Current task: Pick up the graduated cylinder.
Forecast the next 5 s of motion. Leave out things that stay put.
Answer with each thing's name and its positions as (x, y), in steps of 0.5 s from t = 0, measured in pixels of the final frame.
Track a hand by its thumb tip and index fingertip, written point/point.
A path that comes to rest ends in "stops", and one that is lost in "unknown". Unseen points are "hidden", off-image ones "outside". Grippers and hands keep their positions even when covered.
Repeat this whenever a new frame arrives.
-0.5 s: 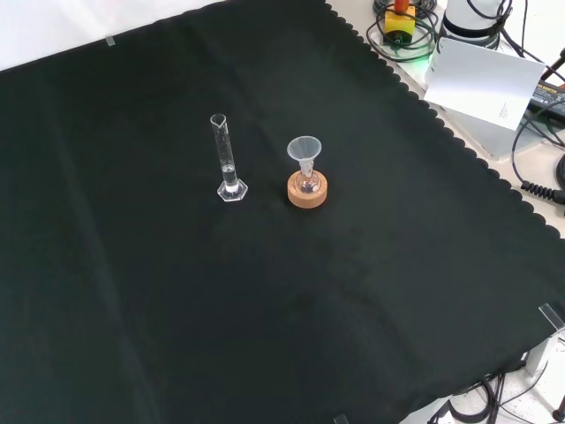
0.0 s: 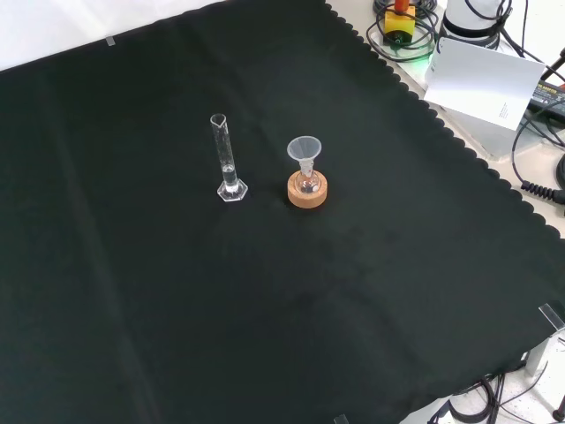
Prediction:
white and black robot hand: outside outside outside outside (228, 48)/(168, 34) (226, 55)/(167, 43) (225, 69)/(169, 62) (232, 89)/(181, 90) (239, 108)/(191, 114) (243, 126)/(198, 135) (245, 134)/(199, 144)

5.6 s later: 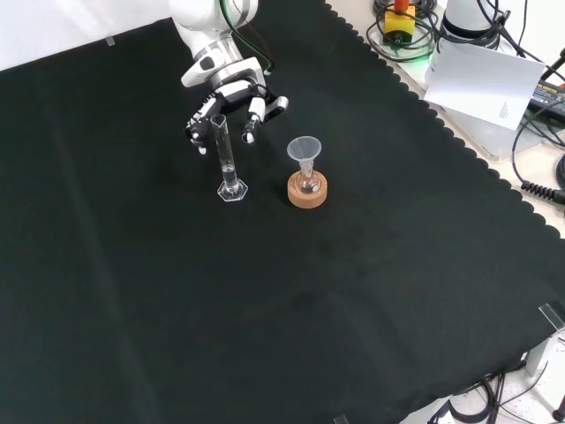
white and black robot hand: (249, 140)/(202, 151) (249, 148)/(205, 158) (247, 154)/(205, 165) (247, 158)/(206, 170) (246, 160)/(208, 171) (244, 162)/(210, 173) (242, 162)/(211, 174) (241, 161)/(213, 174) (240, 161)/(215, 174) (241, 162)/(216, 174) (240, 156)/(216, 167)

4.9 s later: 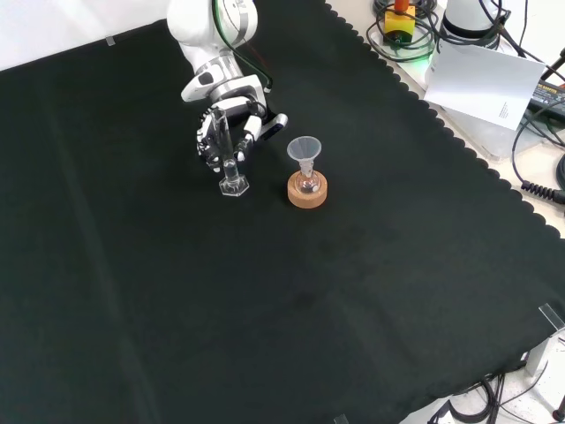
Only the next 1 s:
clear glass graduated cylinder: (227, 155) (226, 144) (230, 127)
white and black robot hand: (240, 158)/(216, 170) (238, 149)/(215, 159) (244, 134)/(221, 141)

